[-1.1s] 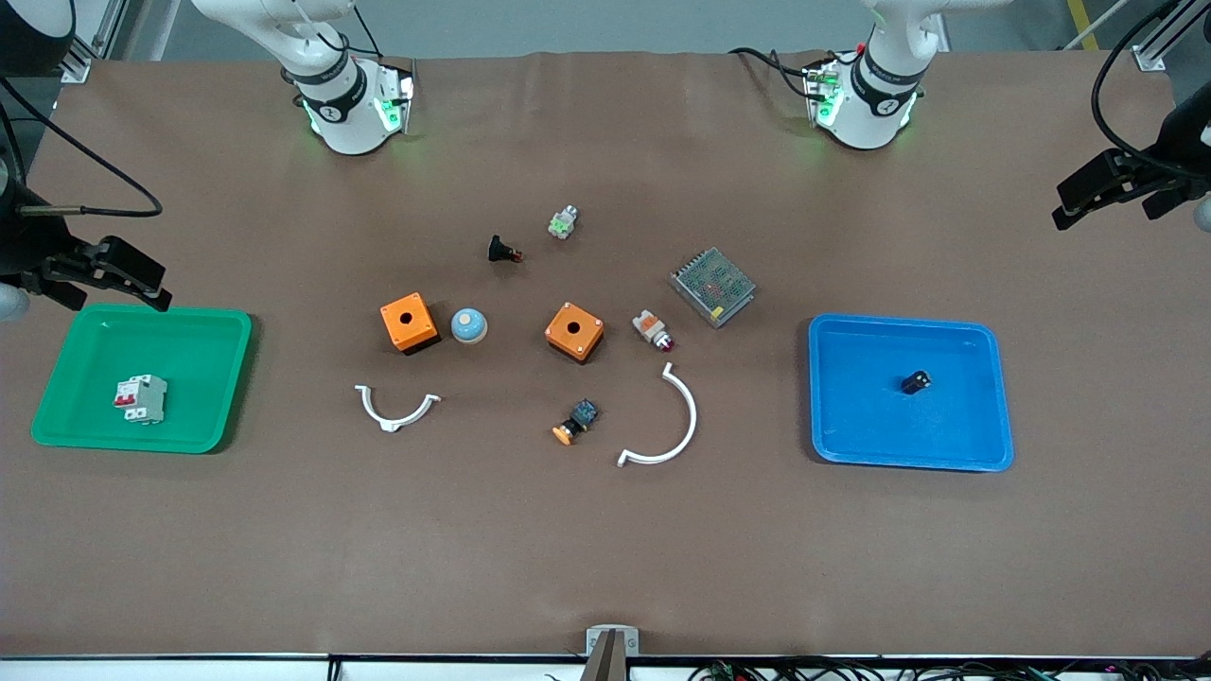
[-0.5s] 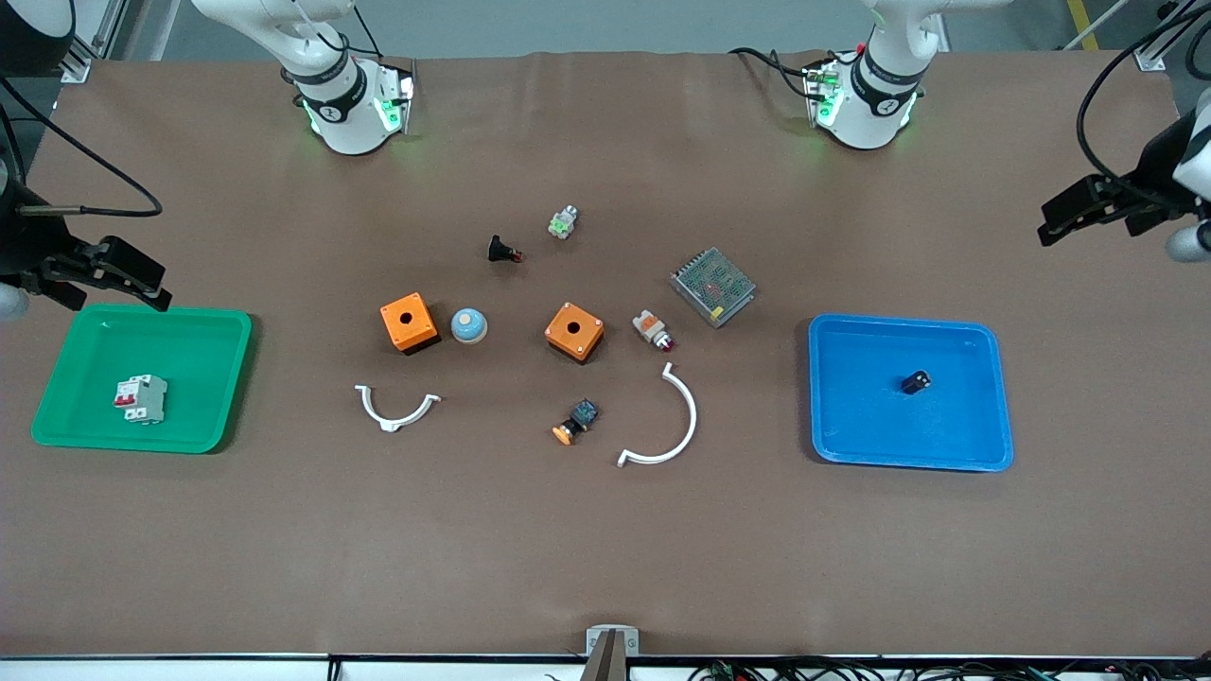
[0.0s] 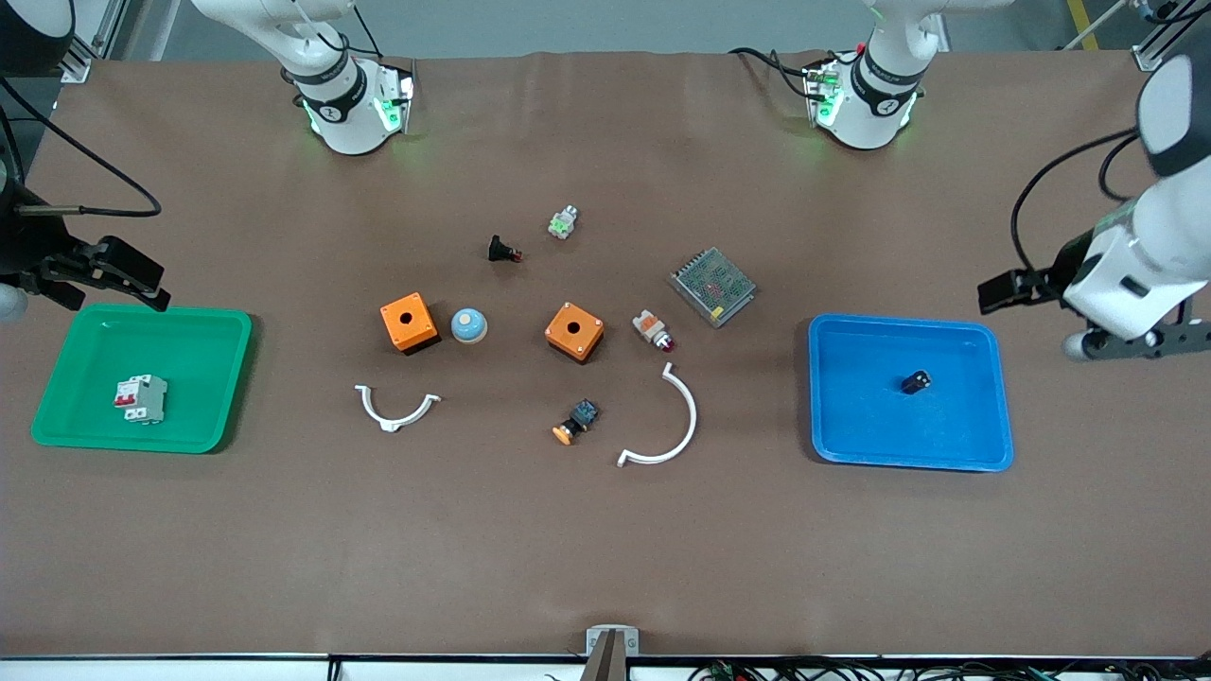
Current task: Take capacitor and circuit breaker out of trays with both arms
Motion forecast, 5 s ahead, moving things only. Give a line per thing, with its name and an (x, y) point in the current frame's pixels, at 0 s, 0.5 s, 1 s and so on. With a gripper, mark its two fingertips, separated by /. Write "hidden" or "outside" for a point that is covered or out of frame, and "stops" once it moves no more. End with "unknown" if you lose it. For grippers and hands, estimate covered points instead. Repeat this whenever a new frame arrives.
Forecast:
white circuit breaker: (140, 397) (140, 397) (140, 397) (140, 397) (140, 397) (140, 397) (143, 394) (142, 384) (180, 355) (320, 333) (446, 331)
small black capacitor: (916, 382) (916, 382) (916, 382) (916, 382) (916, 382) (914, 382) (915, 381) (905, 382) (840, 387) (737, 392) (643, 404)
robot's left gripper: (985, 307)/(1058, 300) (970, 347)/(1034, 337) (946, 361)/(1002, 351) (934, 380)/(982, 370) (911, 397)/(950, 390) (897, 388)/(933, 382) (909, 385)/(933, 380) (909, 389)/(926, 386) (844, 395)/(862, 391) (724, 400)/(741, 393) (642, 414)/(658, 405)
robot's right gripper: (85, 304)/(164, 305) (67, 291)/(149, 296) (33, 358)/(104, 354) (47, 389)/(105, 375) (88, 409)/(141, 394) (104, 406)/(146, 393) (119, 402)/(141, 395) (124, 391)/(145, 383) (118, 356)/(145, 352) (323, 325)/(349, 326) (433, 329)/(457, 332)

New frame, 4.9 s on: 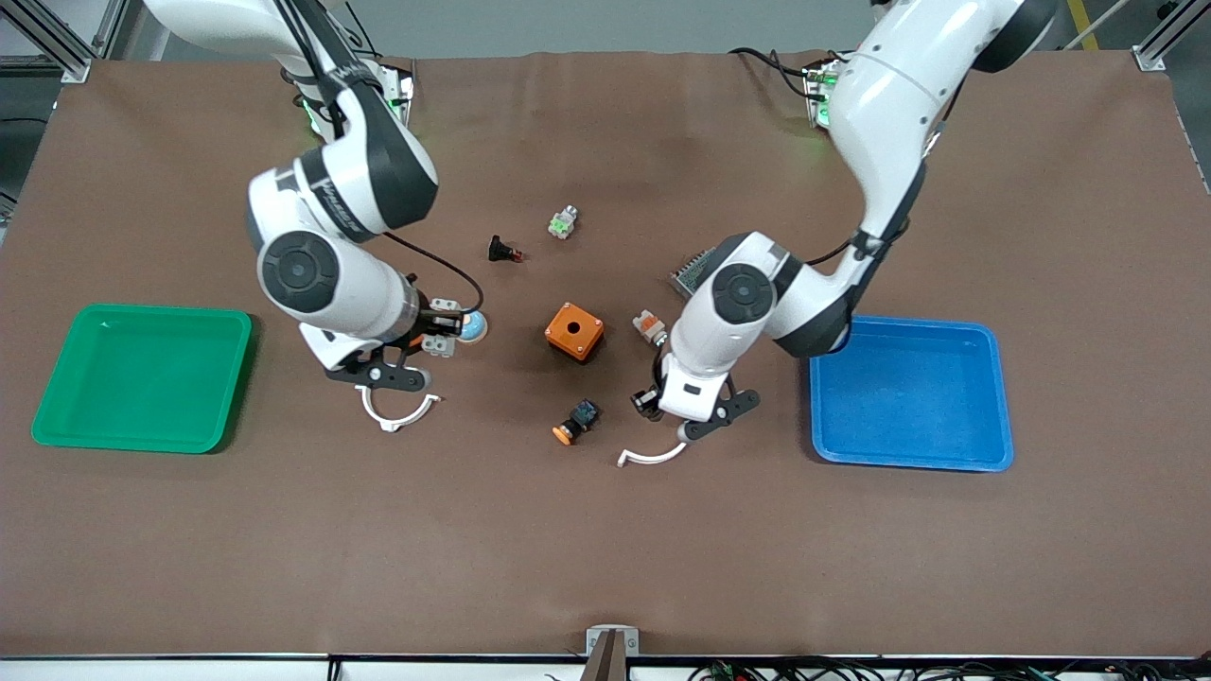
white circuit breaker: (441, 329) (478, 344) (484, 353) (500, 358) stops
robot's left gripper: (647, 412)/(663, 403) (630, 416)/(646, 407) (639, 431)/(679, 406) (786, 435)/(837, 398) (912, 372)/(978, 338) (1025, 284)/(1104, 263) (1019, 244)/(1100, 230) (1009, 209)/(1091, 202) (1010, 215)/(1093, 209) (989, 219)/(1069, 213) (995, 223)/(1074, 216)
robot's right gripper: (424, 326)/(448, 329) (463, 340)/(486, 344) (469, 349)/(491, 353) (486, 353)/(507, 357) (485, 356)/(506, 359) (465, 343)/(514, 352) (337, 276)/(399, 284) (195, 271)/(258, 273) (176, 276)/(242, 277) (131, 280)/(202, 280) (125, 282)/(196, 282)

